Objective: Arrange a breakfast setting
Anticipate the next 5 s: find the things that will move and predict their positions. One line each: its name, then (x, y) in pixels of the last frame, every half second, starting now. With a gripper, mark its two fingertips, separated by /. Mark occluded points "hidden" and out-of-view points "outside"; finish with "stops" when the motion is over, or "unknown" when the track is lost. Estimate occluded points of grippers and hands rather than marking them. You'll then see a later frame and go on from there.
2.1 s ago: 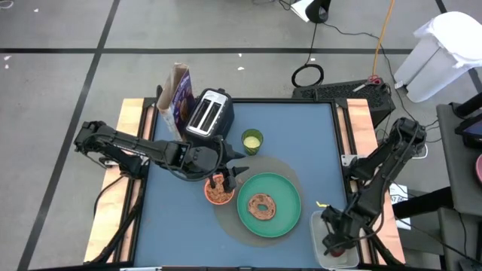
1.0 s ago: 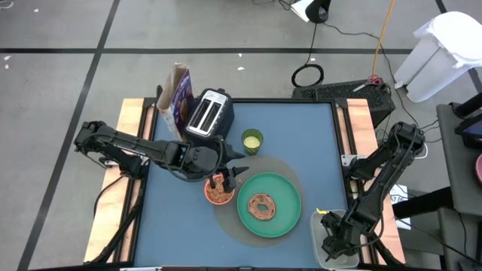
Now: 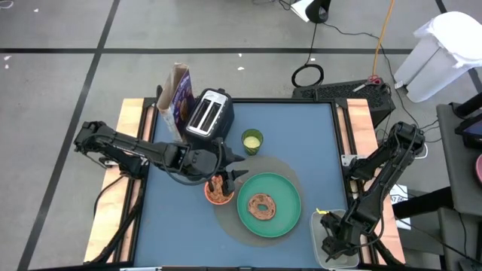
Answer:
red apple: hidden hidden hidden hidden hidden hidden (343, 248) (327, 226) (300, 190) (282, 167) (280, 165)
robot's left gripper: (245, 159)/(249, 171) (245, 159)/(249, 171) (245, 159)/(249, 171) (245, 159)/(249, 171) (245, 159)/(249, 171) (245, 159)/(249, 171) (245, 159)/(249, 171) (246, 159)/(249, 171) (250, 157)/(252, 170) (265, 160)/(266, 173) (271, 160)/(271, 173)
robot's right gripper: (335, 252)/(343, 243) (330, 251)/(341, 240) (330, 252)/(341, 240) (330, 252)/(341, 240) (329, 255)/(339, 241) (333, 254)/(340, 244) (341, 257)/(349, 248) (316, 226)/(324, 224) (295, 193)/(301, 195) (279, 160)/(281, 164) (279, 164)/(281, 172)

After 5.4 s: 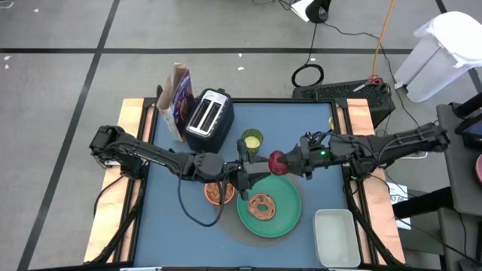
robot's left gripper: (271, 160)/(271, 173) (271, 160)/(271, 173) (270, 156)/(271, 178) (272, 154)/(272, 179) (272, 151)/(273, 175) (275, 147)/(277, 171) (275, 150)/(277, 167) (275, 151)/(277, 167) (275, 150)/(277, 167) (274, 150)/(277, 167) (272, 154)/(276, 169)
robot's right gripper: (278, 159)/(280, 168) (278, 159)/(280, 167) (277, 158)/(280, 167) (277, 156)/(280, 165) (277, 155)/(278, 164) (276, 156)/(278, 165) (277, 155)/(278, 164) (277, 155)/(278, 164) (279, 159)/(279, 162) (296, 165)/(297, 156) (290, 169)/(288, 150)

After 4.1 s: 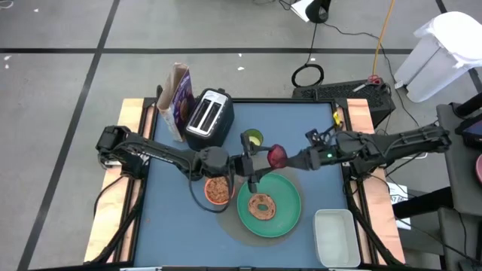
red apple: (277, 157) (277, 158) (276, 161) (273, 164) (273, 166) (273, 166) (279, 165) (283, 163) (284, 160) stops
robot's left gripper: (275, 150)/(277, 167) (274, 151)/(277, 167) (270, 156)/(275, 170) (269, 158)/(274, 171) (270, 160)/(274, 174) (270, 160)/(274, 174) (269, 157)/(274, 176) (267, 156)/(272, 176) stops
robot's right gripper: (283, 162)/(282, 162) (297, 165)/(297, 153) (287, 172)/(285, 152) (277, 178)/(273, 156) (272, 178)/(269, 159) (272, 177)/(269, 160) (273, 177)/(270, 161) (285, 166)/(285, 150) (279, 161)/(282, 148) (284, 160)/(287, 149) (279, 162)/(282, 151)

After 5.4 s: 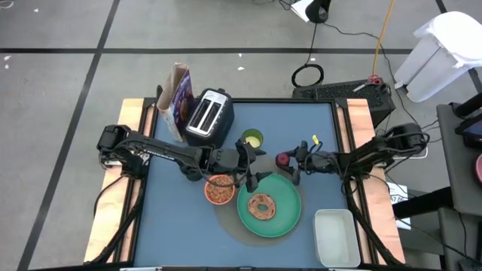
robot's left gripper: (266, 153)/(272, 172) (266, 153)/(272, 172) (266, 153)/(272, 172) (266, 153)/(272, 172) (266, 153)/(272, 172) (266, 153)/(272, 172) (266, 154)/(272, 173) (243, 154)/(252, 169) (189, 169)/(203, 179) (167, 154)/(185, 161) (165, 155)/(184, 159)
robot's right gripper: (278, 165)/(281, 154) (278, 166)/(281, 155) (278, 166)/(281, 155) (278, 169)/(282, 154) (278, 169)/(282, 154) (277, 167)/(281, 152) (278, 163)/(282, 148) (280, 159)/(284, 144) stops

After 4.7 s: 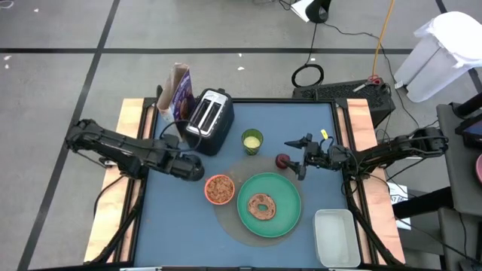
robot's left gripper: (164, 154)/(183, 159) (168, 155)/(186, 158) (173, 154)/(186, 156) (176, 155)/(183, 155) (177, 155)/(182, 155) (180, 156)/(184, 156) (180, 156)/(184, 156) (180, 155)/(184, 156) (181, 153)/(185, 153) stops

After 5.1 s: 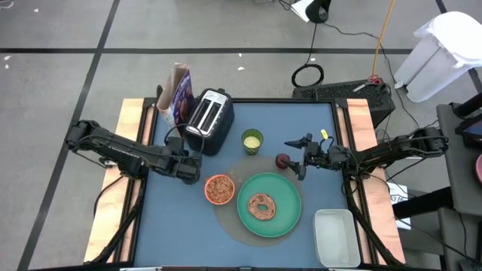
black spoon: hidden hidden hidden (213, 139) (249, 124) (272, 120) (275, 127) (274, 125) (274, 117) (279, 115) (287, 116)
robot's left gripper: (184, 152)/(185, 152) (187, 151)/(188, 151) (196, 140)/(197, 140) (208, 116)/(209, 116) (250, 107)/(250, 108) (264, 109)/(265, 109) (268, 117)/(268, 117) (268, 116)/(268, 116) (265, 104)/(265, 105) (271, 108)/(271, 108) (273, 116)/(273, 117)
robot's right gripper: (280, 159)/(284, 143) (280, 159)/(284, 143) (281, 157)/(285, 141) (282, 154)/(285, 140) (275, 156)/(275, 142) (269, 152)/(267, 135) (270, 146)/(269, 127) (270, 139)/(272, 122) (263, 144)/(266, 127) (266, 140)/(269, 123) (272, 132)/(276, 115)

